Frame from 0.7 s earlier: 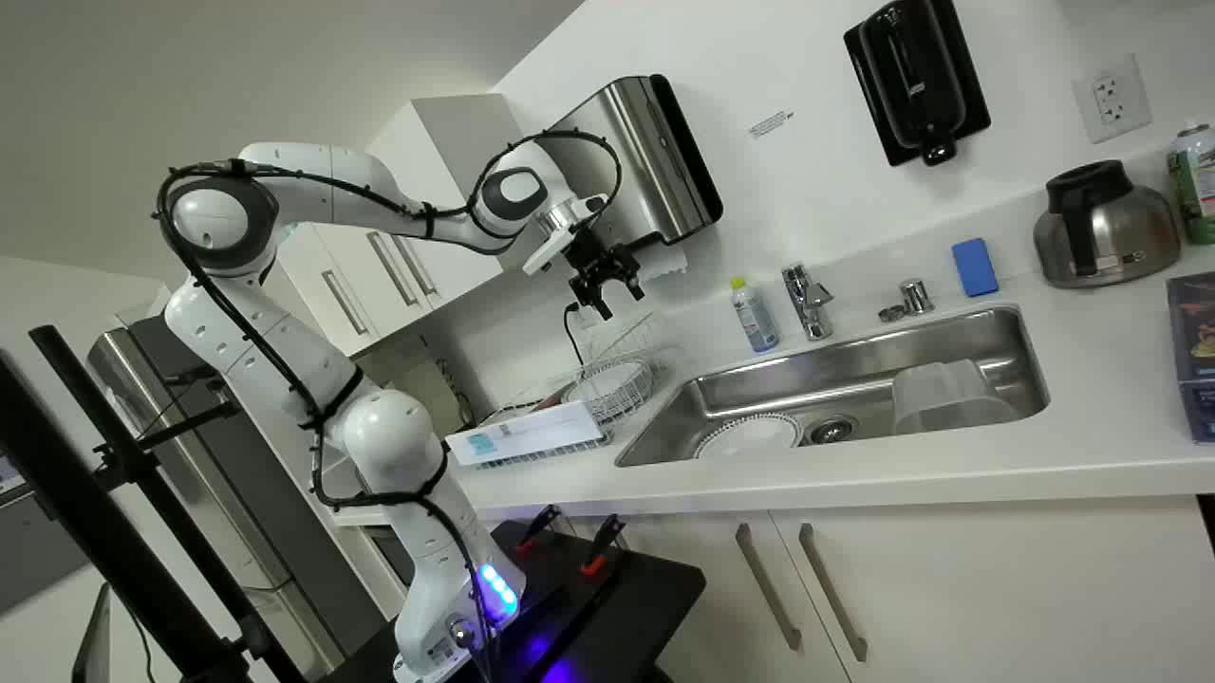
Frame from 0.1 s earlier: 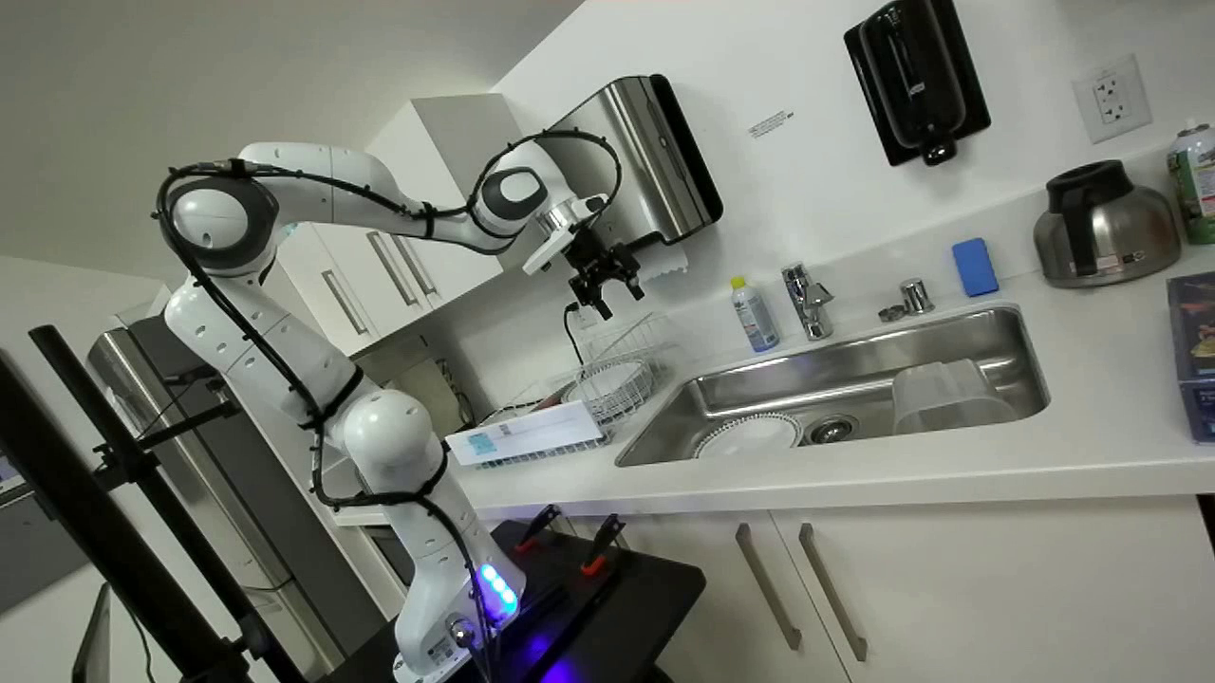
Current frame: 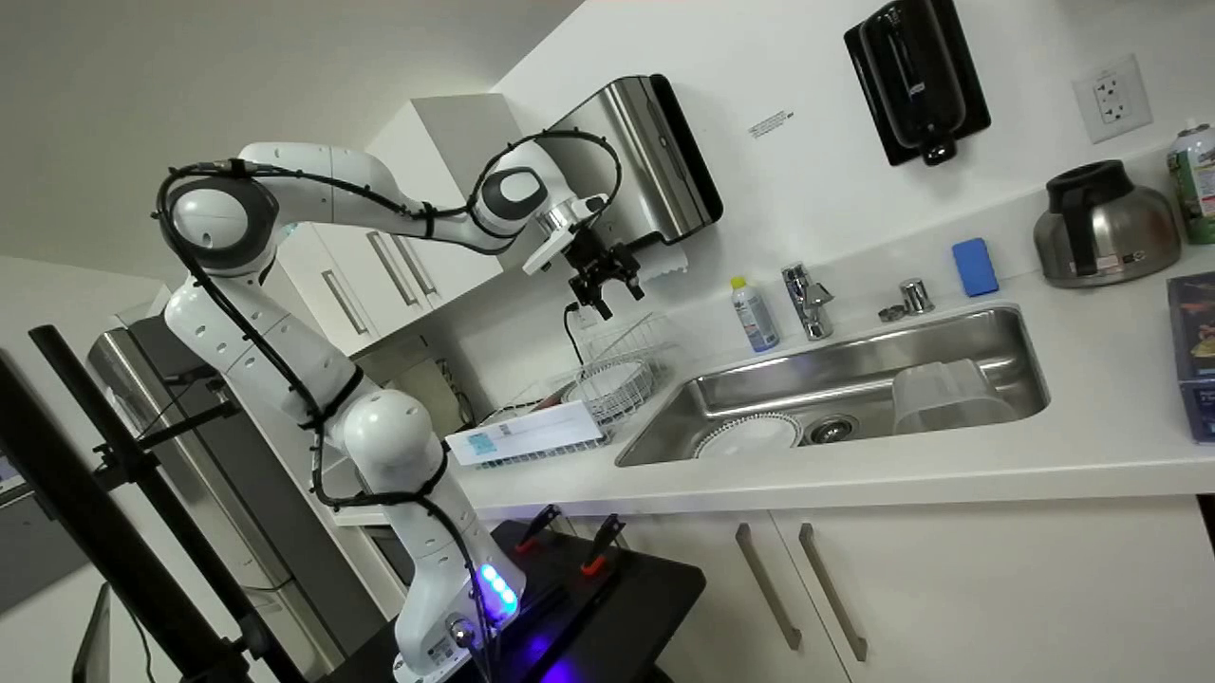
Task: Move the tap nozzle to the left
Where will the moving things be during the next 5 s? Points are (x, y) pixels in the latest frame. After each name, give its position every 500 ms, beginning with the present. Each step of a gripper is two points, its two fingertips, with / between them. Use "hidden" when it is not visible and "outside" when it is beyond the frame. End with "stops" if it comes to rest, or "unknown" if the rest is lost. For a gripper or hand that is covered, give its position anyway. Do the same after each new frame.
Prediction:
gripper: (640, 298)/(611, 317) (640, 298)/(611, 317) (640, 298)/(611, 317) (674, 273)/(648, 289) (729, 265)/(705, 276) (744, 268)/(724, 275) (797, 272)/(783, 271) (831, 266)/(822, 260) (840, 270)/(837, 268) (838, 282)/(838, 282) (828, 289)/(828, 288)

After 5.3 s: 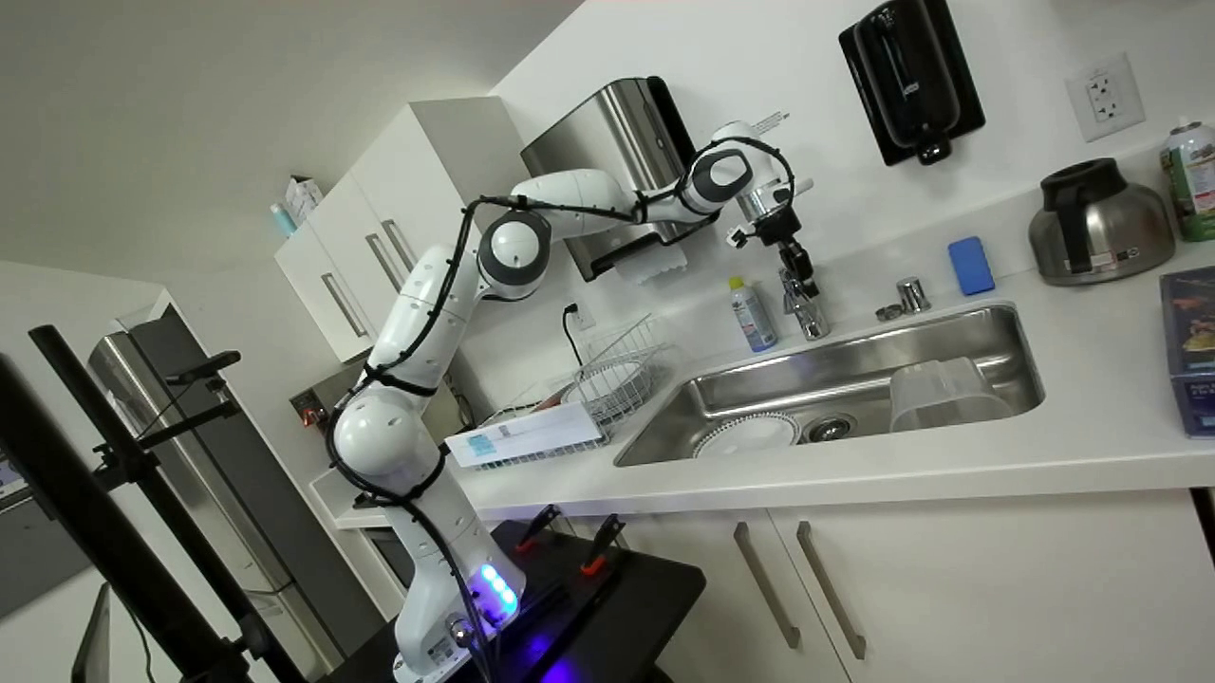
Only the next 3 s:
chrome tap nozzle: (801, 304) (787, 308) (777, 311) (766, 314) (756, 317) stops
gripper: (814, 295)/(814, 295) (796, 303)/(795, 303) (779, 312)/(778, 312) (752, 322)/(752, 322) (737, 328)/(737, 328) (721, 335)/(721, 335) (733, 325)/(732, 325)

